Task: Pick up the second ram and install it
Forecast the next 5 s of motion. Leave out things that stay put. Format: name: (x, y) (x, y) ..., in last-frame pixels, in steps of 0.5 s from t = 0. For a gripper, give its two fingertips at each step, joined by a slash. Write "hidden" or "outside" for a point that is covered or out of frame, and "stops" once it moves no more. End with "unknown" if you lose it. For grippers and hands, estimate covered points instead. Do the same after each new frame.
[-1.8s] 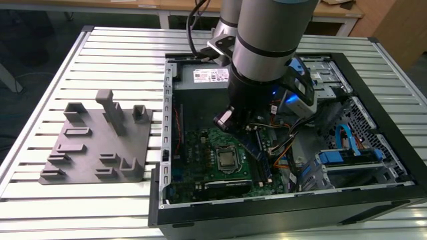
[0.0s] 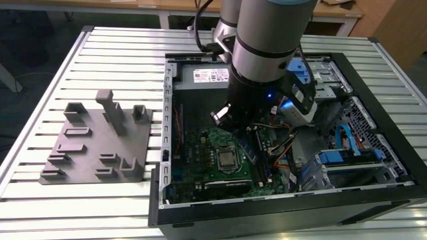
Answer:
gripper: (239, 133)/(238, 134) (239, 133)/(238, 134) (239, 134)/(238, 134) (240, 134)/(238, 134) (240, 135)/(238, 135) (240, 135)/(239, 135) (240, 135)/(239, 135) (242, 135)/(240, 136) (247, 137)/(246, 137) (248, 139)/(246, 140) (247, 142)/(246, 142)

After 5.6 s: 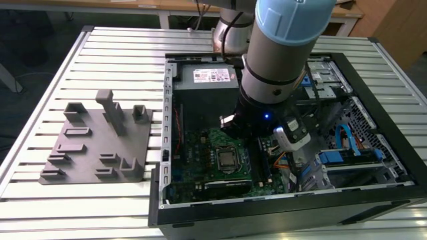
RAM stick: (248, 155) (247, 158) (249, 158) (254, 158) stops
gripper: (246, 144)/(245, 144) (246, 146)/(245, 146) (248, 147)/(247, 147) (253, 147)/(252, 147) stops

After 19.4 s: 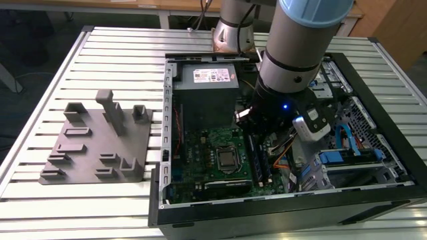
gripper: (259, 141)/(259, 141) (259, 141)/(259, 141) (258, 140)/(258, 140) (256, 137)/(256, 137) (254, 135)/(254, 135) (252, 137)/(252, 137) (252, 137)/(252, 137) (253, 138)/(253, 138) (254, 144)/(254, 144) (256, 152)/(255, 152) (257, 162)/(256, 162)

